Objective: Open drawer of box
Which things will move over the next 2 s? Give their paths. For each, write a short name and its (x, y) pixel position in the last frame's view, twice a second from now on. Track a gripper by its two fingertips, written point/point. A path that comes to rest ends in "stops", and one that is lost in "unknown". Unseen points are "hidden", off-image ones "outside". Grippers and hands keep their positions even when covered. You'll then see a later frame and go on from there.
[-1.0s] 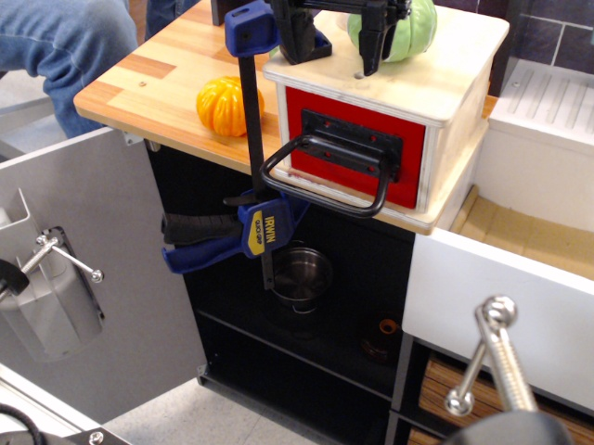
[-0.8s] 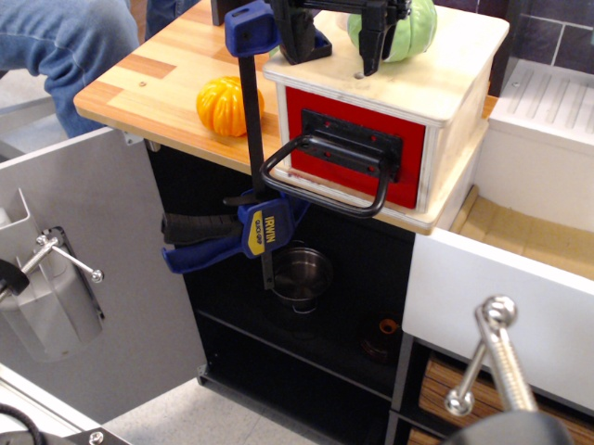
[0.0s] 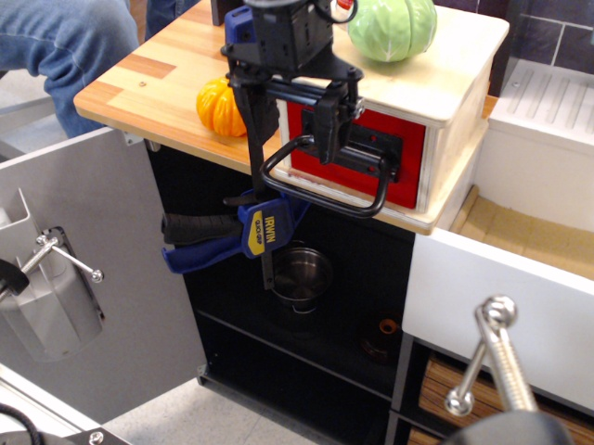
red-fronted wooden drawer: (349, 153) (349, 153) (349, 154) (332, 175) (318, 193)
black robot gripper: (261, 144)/(326, 163) (271, 173)/(336, 193) (286, 197)/(349, 217) (242, 245)/(302, 270) (184, 300)/(238, 328)

